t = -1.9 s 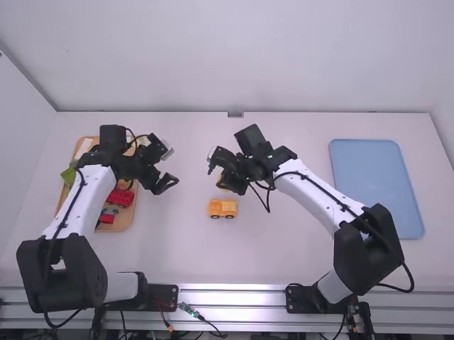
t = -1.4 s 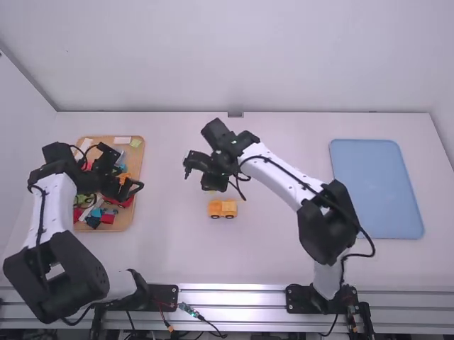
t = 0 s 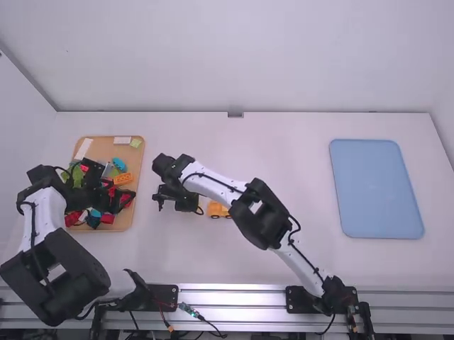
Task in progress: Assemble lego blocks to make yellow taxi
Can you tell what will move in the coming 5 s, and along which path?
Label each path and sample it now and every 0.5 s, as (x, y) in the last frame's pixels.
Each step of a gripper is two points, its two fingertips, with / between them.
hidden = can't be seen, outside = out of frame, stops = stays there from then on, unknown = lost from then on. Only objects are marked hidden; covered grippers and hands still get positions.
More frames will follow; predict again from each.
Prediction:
robot's left gripper: (113, 184)/(134, 194) (114, 184)/(134, 195) (114, 184)/(134, 195) (115, 182)/(135, 192) (140, 176)/(155, 195) (162, 174)/(174, 197) (173, 172)/(182, 197) (191, 185)/(196, 214) (195, 195)/(198, 221) (195, 191)/(198, 217) (195, 191)/(198, 217)
robot's right gripper: (189, 208)/(190, 201) (189, 209)/(190, 201) (188, 214)/(190, 196) (188, 215)/(190, 190) (200, 181)/(210, 156) (216, 183)/(228, 157) (240, 201)/(248, 175) (238, 214)/(242, 187) (224, 223)/(225, 195) (221, 224)/(220, 197) (219, 221)/(221, 198)

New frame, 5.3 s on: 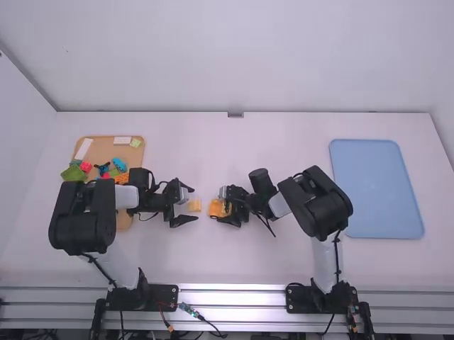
small yellow block: (194, 205) (194, 205) (194, 205) (194, 205) (194, 205) (194, 205) (194, 205) (194, 205) (194, 204) (197, 202) (204, 204)
robot's left gripper: (195, 191)/(198, 218) (195, 191)/(198, 218) (196, 193)/(198, 219) (195, 194)/(198, 221) (197, 198)/(200, 223) (197, 198)/(199, 215) (198, 200)/(199, 213) (198, 202)/(199, 210) (198, 203)/(199, 210) (199, 198)/(199, 205) (214, 202)/(215, 210)

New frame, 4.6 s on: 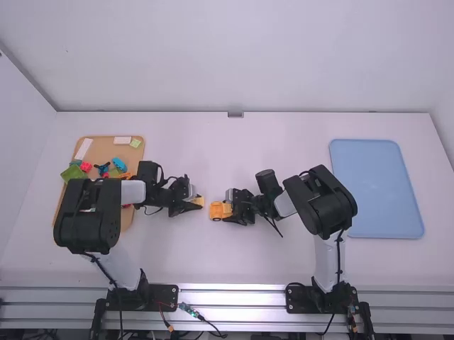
small yellow block: (198, 202) (205, 204) (212, 206) (214, 208) (212, 210) (211, 211) (212, 210) (213, 210) (215, 208) (216, 205) (216, 203)
robot's left gripper: (201, 198)/(201, 206) (215, 202)/(216, 209) (219, 203)/(219, 210) (219, 204)/(219, 211) (220, 205)/(221, 212) (222, 199)/(222, 221) (218, 202)/(218, 203) (217, 209)/(217, 209) (221, 208)/(221, 208) (220, 205)/(220, 205) (211, 180)/(215, 189)

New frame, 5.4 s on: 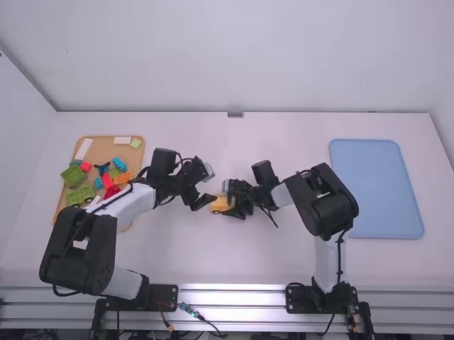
robot's left gripper: (204, 174)/(216, 197) (192, 170)/(207, 190) (170, 167)/(191, 179) (132, 171)/(157, 166) (131, 180)/(152, 164) (126, 179)/(141, 156) (124, 179)/(129, 155) (123, 186)/(127, 162) (126, 188)/(128, 168) (126, 184)/(127, 174) (126, 185)/(127, 172)
robot's right gripper: (224, 213)/(225, 192) (233, 217)/(236, 192) (248, 215)/(255, 191) (255, 213)/(264, 190) (248, 203)/(258, 178) (250, 203)/(260, 177) stops

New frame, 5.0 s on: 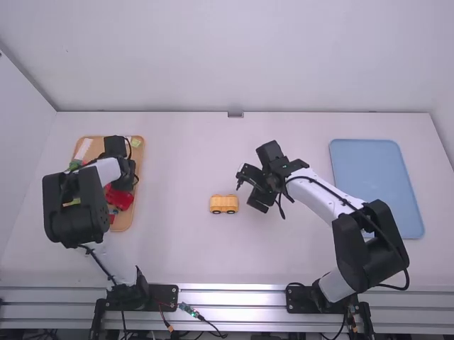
flat orange-yellow block: hidden hidden hidden hidden hidden hidden (191, 169) (214, 185) (219, 181) (219, 177) (219, 172)
robot's left gripper: (126, 185)/(127, 172) (126, 183)/(127, 175) (126, 183)/(127, 176) (123, 180)/(125, 173) (125, 169)/(128, 162) (148, 154)/(154, 151) (203, 176)/(205, 182) (214, 185)/(214, 192) (219, 182)/(219, 189) (219, 172)/(220, 179) (219, 173)/(220, 180)
robot's right gripper: (252, 203)/(262, 178) (252, 203)/(262, 178) (251, 203)/(262, 178) (251, 203)/(262, 178) (246, 195)/(260, 171) (230, 180)/(241, 159) (223, 192)/(220, 166) (232, 194)/(224, 169) (226, 186)/(220, 163) (220, 179)/(218, 161) (220, 175)/(220, 163)

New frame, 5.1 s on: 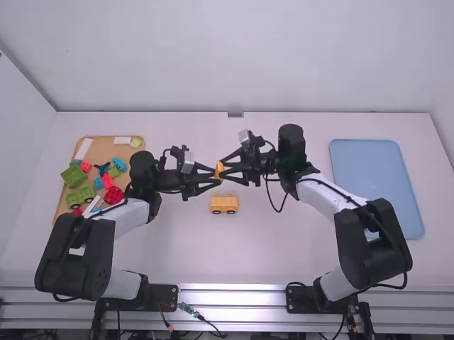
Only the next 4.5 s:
flat orange-yellow block: (219, 171) (219, 171) (221, 170) (238, 179) (253, 189) (259, 195) (265, 202) stops
robot's left gripper: (219, 173)/(220, 180) (219, 171)/(220, 179) (215, 161)/(222, 183) (207, 170)/(219, 187) (204, 171)/(215, 190) (198, 167)/(208, 191) (198, 168)/(207, 192) (206, 177)/(209, 206) (218, 188)/(220, 216) (220, 192)/(221, 218)
robot's right gripper: (220, 175)/(219, 164) (220, 173)/(219, 166) (219, 169)/(220, 162) (235, 180)/(239, 175) (258, 194)/(262, 187) (260, 208)/(263, 201) (258, 212)/(266, 188) (255, 199)/(265, 174) (262, 212)/(270, 187) (267, 214)/(273, 189)

